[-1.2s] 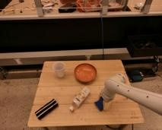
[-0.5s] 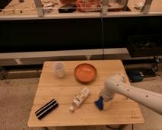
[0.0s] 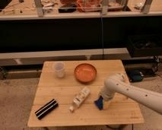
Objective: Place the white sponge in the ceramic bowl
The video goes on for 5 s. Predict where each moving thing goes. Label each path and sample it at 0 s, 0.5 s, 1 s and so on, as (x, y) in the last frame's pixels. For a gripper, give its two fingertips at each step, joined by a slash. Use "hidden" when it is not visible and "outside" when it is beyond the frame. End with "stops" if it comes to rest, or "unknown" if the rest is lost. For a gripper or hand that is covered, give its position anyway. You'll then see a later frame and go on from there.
blue sponge: (100, 103) (100, 101) (99, 102) (99, 101) (98, 101) (98, 100) (98, 99) (98, 98) (98, 96) (97, 94) (98, 91)
robot's right gripper: (103, 108)/(98, 95) (102, 106)/(98, 97) (100, 102)/(99, 100) (100, 101)/(99, 99) (99, 100)/(99, 99) (99, 100)/(98, 98) (99, 99)/(98, 97) (99, 98)/(98, 96) (98, 96)/(98, 94) (99, 94)/(98, 93) (99, 91)/(98, 89)

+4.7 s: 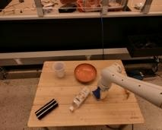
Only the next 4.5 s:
blue sponge: (97, 94) (98, 89) (96, 84) (94, 80) (92, 77) (90, 75) (87, 74) (87, 73) (86, 73) (87, 72)
robot's right gripper: (99, 94)/(98, 92) (98, 89)/(98, 87) (97, 85)/(97, 84) (96, 81)/(95, 80) (93, 78)/(92, 77) (91, 76)/(90, 74) (88, 74)/(88, 73) (88, 74)/(87, 72) (90, 78)/(86, 68) (91, 78)/(86, 66)

